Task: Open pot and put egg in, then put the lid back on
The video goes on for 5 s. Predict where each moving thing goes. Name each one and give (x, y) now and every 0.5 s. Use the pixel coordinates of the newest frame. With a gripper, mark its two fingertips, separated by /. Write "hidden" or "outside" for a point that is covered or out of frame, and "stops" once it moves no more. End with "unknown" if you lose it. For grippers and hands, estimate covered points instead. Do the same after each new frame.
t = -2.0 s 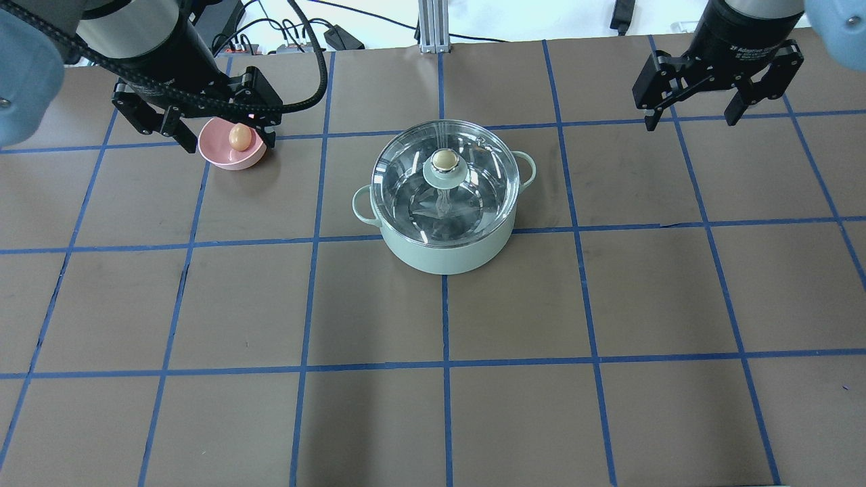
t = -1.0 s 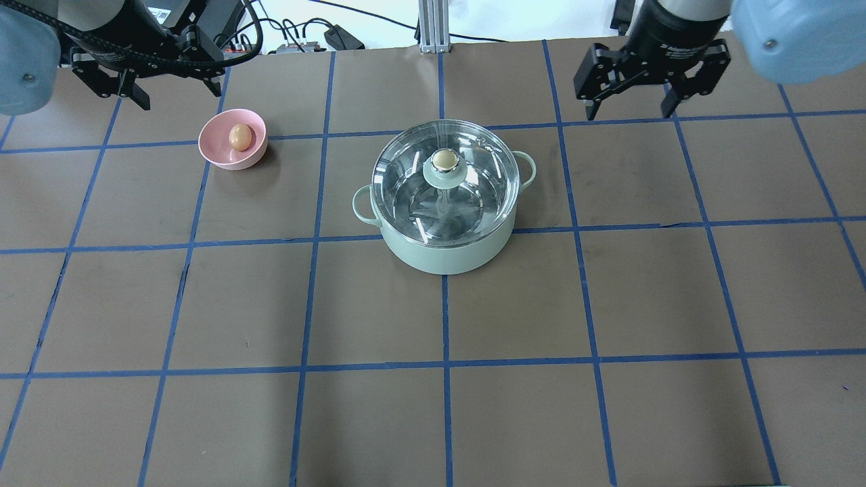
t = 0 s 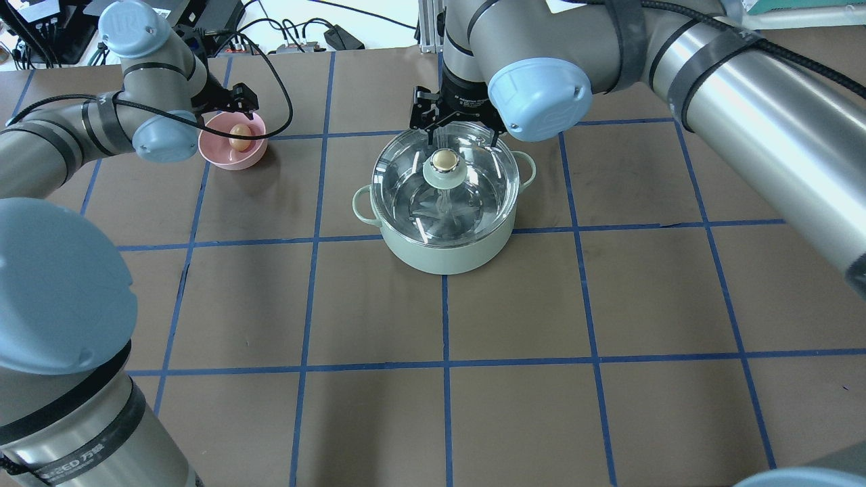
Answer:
glass pot lid with knob: (445, 183) (445, 183) (445, 183) (447, 182) (514, 165) (580, 148) (642, 145) (684, 149) (691, 149) (688, 150) (643, 152)
brown egg: (240, 137) (240, 137) (240, 137) (240, 137) (238, 132) (237, 128) (293, 125) (392, 146) (423, 196) (424, 208) (418, 208)
robot's left gripper: (206, 123)/(250, 115) (212, 132)/(255, 126) (213, 140)/(256, 134) (227, 143)/(249, 140) (228, 144)/(249, 141) (215, 134)/(237, 131) (265, 123)/(290, 119) (384, 145)/(410, 143) (407, 162)/(443, 159) (335, 146)/(397, 141) (225, 159)/(300, 156)
robot's right gripper: (433, 144)/(490, 146) (422, 158)/(476, 161) (421, 163)/(473, 166) (432, 166)/(461, 168) (441, 155)/(472, 157) (529, 127)/(564, 127) (629, 119)/(667, 117) (667, 122)/(706, 119) (673, 124)/(713, 121) (671, 124)/(710, 121) (616, 127)/(654, 123)

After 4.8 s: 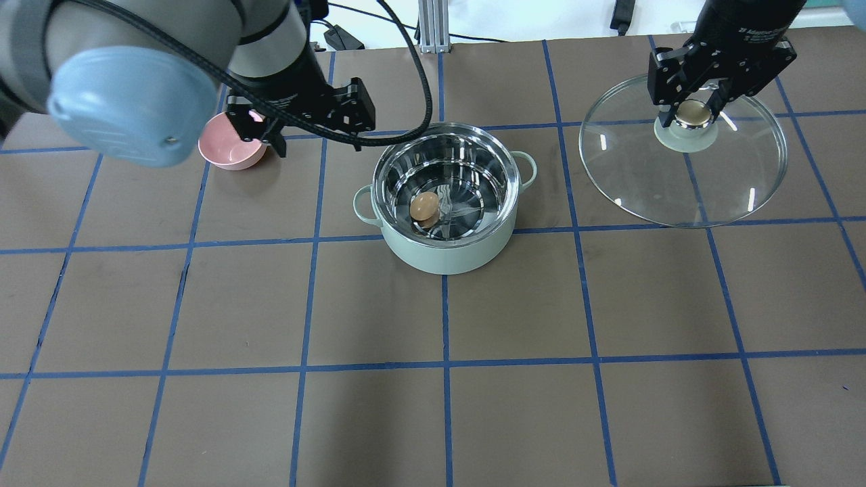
glass pot lid with knob: (683, 150) (562, 156) (495, 168) (465, 171) (453, 176) (444, 181) stops
brown egg: (424, 206) (407, 212) stops
robot's left gripper: (257, 156)/(329, 151) (204, 159)/(278, 151) (191, 153)/(264, 143) stops
robot's right gripper: (649, 124)/(688, 121) (546, 132)/(582, 129) (478, 146)/(512, 144) (451, 149)/(483, 147) (436, 156)/(466, 155) (429, 164)/(458, 163) stops

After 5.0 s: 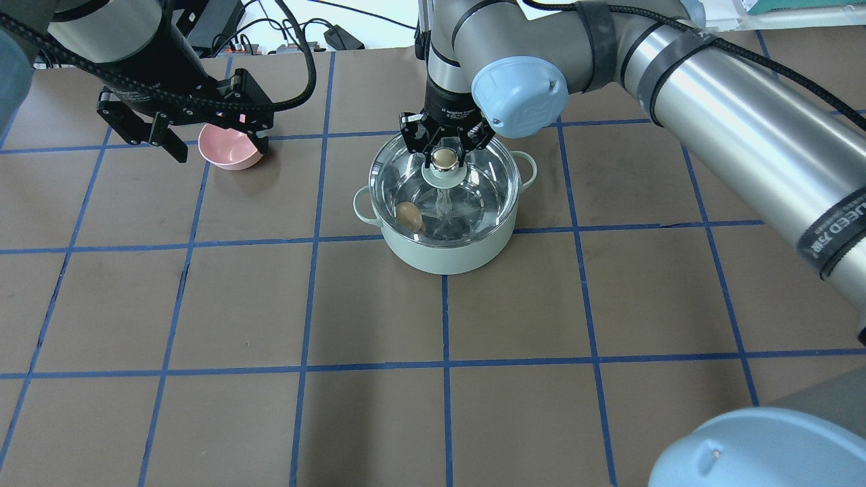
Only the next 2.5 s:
robot's right gripper: (429, 168)/(458, 167) (426, 167)/(461, 166) (429, 153)/(487, 151) (529, 123)/(594, 120) (605, 115)/(678, 108) (616, 118)/(691, 113)

